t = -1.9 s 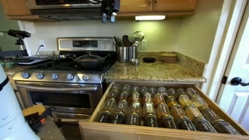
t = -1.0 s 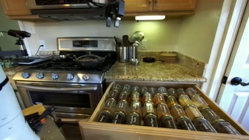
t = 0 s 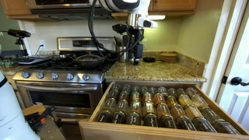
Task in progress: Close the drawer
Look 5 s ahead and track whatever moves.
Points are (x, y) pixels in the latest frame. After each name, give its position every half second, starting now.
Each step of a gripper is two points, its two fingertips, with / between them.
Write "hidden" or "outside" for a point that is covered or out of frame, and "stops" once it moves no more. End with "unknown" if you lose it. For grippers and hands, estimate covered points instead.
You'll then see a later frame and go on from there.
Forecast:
gripper: (136, 65)/(131, 59) (136, 68)/(131, 62) (142, 79)/(137, 72) (146, 98)/(142, 89) (146, 101)/(143, 92) (150, 115)/(147, 103) (152, 132)/(149, 116) (150, 135)/(148, 119) (150, 137)/(148, 119) (150, 134)/(146, 116) (148, 119)/(144, 104)

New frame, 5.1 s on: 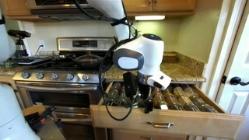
wooden spice drawer: (160, 110) (160, 106) (160, 106) (160, 106) (160, 106) (160, 104) (159, 101) (158, 97) (156, 94) (156, 92) (155, 92)
gripper: (147, 113)/(143, 99) (144, 95)/(139, 85) (145, 103)/(139, 94) (145, 108)/(142, 104) (138, 111)/(138, 111) (140, 111)/(140, 110) (139, 105)/(139, 104) (136, 96)/(136, 95) (134, 91)/(134, 91) (133, 89)/(132, 89) (132, 88)/(132, 87)

